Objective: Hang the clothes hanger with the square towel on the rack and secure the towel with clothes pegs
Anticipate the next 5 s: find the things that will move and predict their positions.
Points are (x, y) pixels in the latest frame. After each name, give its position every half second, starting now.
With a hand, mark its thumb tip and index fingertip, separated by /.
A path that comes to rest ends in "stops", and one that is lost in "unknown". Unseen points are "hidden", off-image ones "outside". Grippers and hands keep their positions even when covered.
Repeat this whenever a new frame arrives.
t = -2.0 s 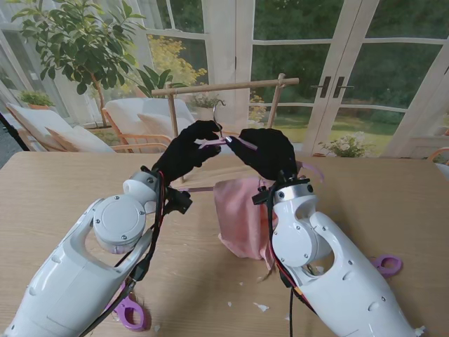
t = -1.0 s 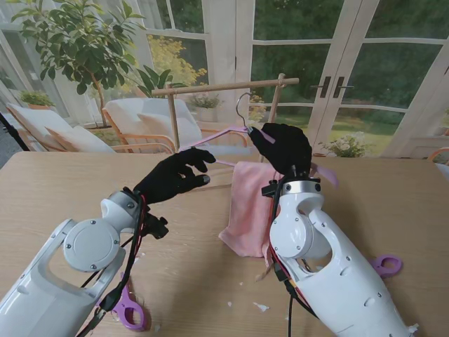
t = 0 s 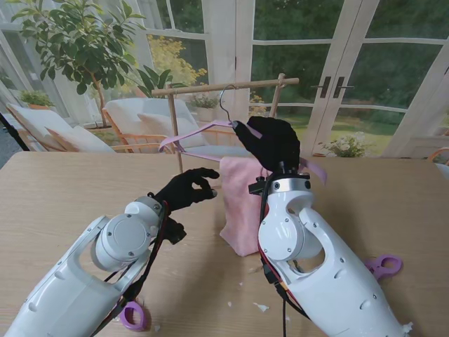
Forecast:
purple clothes hanger: (240, 139) (237, 140) (235, 140) (241, 140) (246, 140) (247, 140) (246, 145) (246, 154) (237, 160) (231, 164) (228, 164)
pink square towel: (253, 206) (250, 206) (247, 206) (235, 203) (226, 199) (226, 199) (228, 202) (232, 208) (227, 210) (223, 212) (220, 213)
left black-gloved robot hand: (216, 193)/(219, 176) (217, 188)/(216, 174) (217, 183)/(212, 173) (205, 174)/(200, 165) (193, 167)/(188, 158) (187, 168)/(183, 155) (188, 164)/(184, 143) (194, 157)/(190, 126) (205, 156)/(200, 136) (213, 153)/(205, 144) (210, 149)/(199, 140)
right black-gloved robot hand: (233, 124)/(246, 123) (231, 125)/(244, 124) (228, 126)/(242, 125) (235, 124)/(249, 124) (242, 123)/(255, 124) (243, 123)/(256, 124) (240, 129)/(253, 128) (236, 137)/(249, 136) (226, 143)/(239, 140) (218, 145)/(232, 143) (217, 144)/(229, 139)

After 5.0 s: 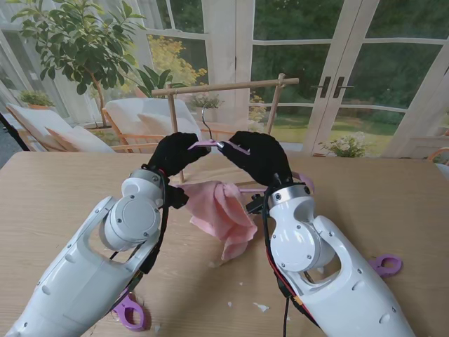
purple clothes hanger: (228, 164) (228, 158) (226, 153) (224, 148) (228, 145) (230, 146) (231, 146) (232, 148) (233, 149) (232, 146) (231, 142)
pink square towel: (220, 213) (219, 211) (218, 208) (217, 206) (219, 204) (220, 204) (220, 204) (221, 205) (221, 206) (224, 205) (226, 204)
left black-gloved robot hand: (210, 149)/(199, 140) (208, 145)/(197, 136) (208, 141)/(196, 133) (208, 138)/(196, 131) (213, 135)/(201, 127) (216, 136)/(204, 129) (216, 137)/(204, 129) (217, 138)/(205, 131) (217, 140)/(206, 132) (216, 139)/(204, 132) (215, 136)/(202, 131)
right black-gloved robot hand: (217, 144)/(229, 139) (220, 143)/(231, 124) (229, 157)/(233, 138) (238, 170)/(234, 150) (236, 182)/(233, 164) (238, 175)/(238, 157) (241, 174)/(241, 163) (241, 167)/(242, 159) (241, 159)/(244, 154) (244, 154)/(247, 148) (247, 149)/(251, 144)

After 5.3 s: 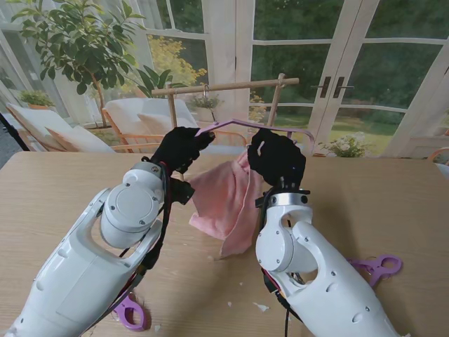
purple clothes hanger: (231, 140) (228, 139) (226, 139) (223, 137) (220, 133) (223, 134) (227, 137) (229, 138) (232, 141) (236, 141) (237, 139)
pink square towel: (227, 203) (233, 200) (238, 197) (237, 195) (235, 193) (237, 193) (239, 196) (240, 197) (241, 198) (236, 197) (234, 195)
left black-gloved robot hand: (214, 135)/(201, 130) (211, 134)/(199, 129) (209, 135)/(197, 131) (206, 132)/(194, 128) (204, 128)/(192, 124) (208, 128)/(196, 124) (213, 131)/(201, 127) (216, 133)/(204, 128) (218, 135)/(206, 130) (223, 136)/(210, 131) (224, 133)/(211, 129)
right black-gloved robot hand: (249, 147)/(253, 142) (263, 145)/(267, 140) (270, 143)/(274, 138) (267, 149)/(272, 141) (258, 161)/(263, 150) (246, 171)/(248, 159) (245, 166)/(241, 151) (246, 164)/(240, 154) (244, 161)/(240, 156) (231, 162)/(228, 157) (221, 164)/(218, 158)

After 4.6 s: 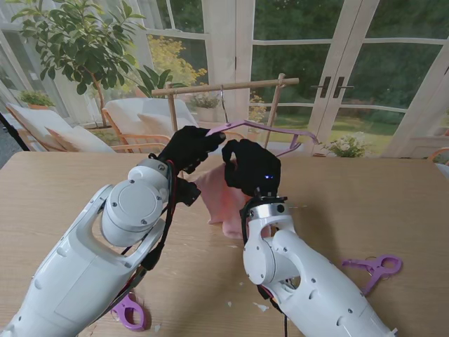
purple clothes hanger: (238, 141) (236, 138) (234, 135) (234, 135) (235, 136) (233, 133) (227, 124) (223, 118) (224, 116) (222, 116) (219, 118)
pink square towel: (234, 197) (234, 194) (232, 194) (232, 195) (232, 195) (231, 195) (228, 191) (225, 186) (226, 185) (224, 183) (227, 181)
left black-gloved robot hand: (224, 136)/(212, 131) (224, 132)/(211, 128) (220, 129)/(208, 125) (220, 129)/(207, 125) (221, 131)/(209, 126) (219, 128)/(207, 123) (214, 118)/(201, 114) (210, 111)/(197, 108) (210, 110)/(197, 106) (208, 110)/(195, 106) (205, 112)/(191, 108)
right black-gloved robot hand: (227, 163)/(224, 157) (219, 165)/(215, 159) (231, 166)/(226, 154) (231, 166)/(227, 158) (228, 157)/(226, 152) (221, 150)/(227, 139) (244, 147)/(250, 134) (254, 155)/(267, 142) (252, 156)/(264, 144) (259, 151)/(263, 146) (266, 137)/(271, 132)

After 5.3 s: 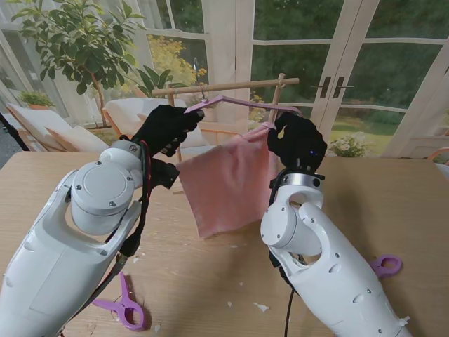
pink square towel: (228, 180) (225, 179) (219, 181) (216, 183) (218, 187) stops
large purple clothes peg: (375, 270) (375, 270) (375, 270) (375, 270) (375, 270) (375, 270) (375, 270) (375, 270) (375, 267) (375, 262) (374, 261)
right black-gloved robot hand: (270, 130)/(275, 125) (267, 134)/(276, 123) (262, 143)/(275, 125) (281, 165)/(291, 143) (331, 202)/(338, 181) (357, 239)/(362, 216) (364, 260)/(363, 236) (365, 269)/(360, 248) (365, 270)/(355, 254) (369, 269)/(359, 252) (367, 261)/(387, 240)

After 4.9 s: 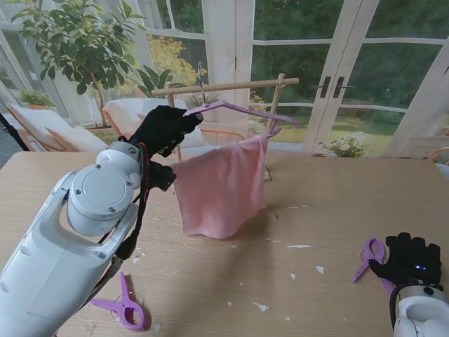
large purple clothes peg: (374, 261) (373, 261) (371, 258) (366, 257) (366, 258) (366, 257) (366, 257) (365, 258) (368, 245) (338, 222) (298, 201)
right black-gloved robot hand: (370, 261)/(387, 239) (356, 261)/(384, 247) (361, 265)/(378, 243) (365, 267)/(377, 238) (367, 272)/(387, 239) (368, 285)/(391, 249) (370, 287)/(391, 252) (375, 285)/(390, 253) (379, 273)/(393, 241) (351, 249)/(361, 213) (314, 227)/(322, 190)

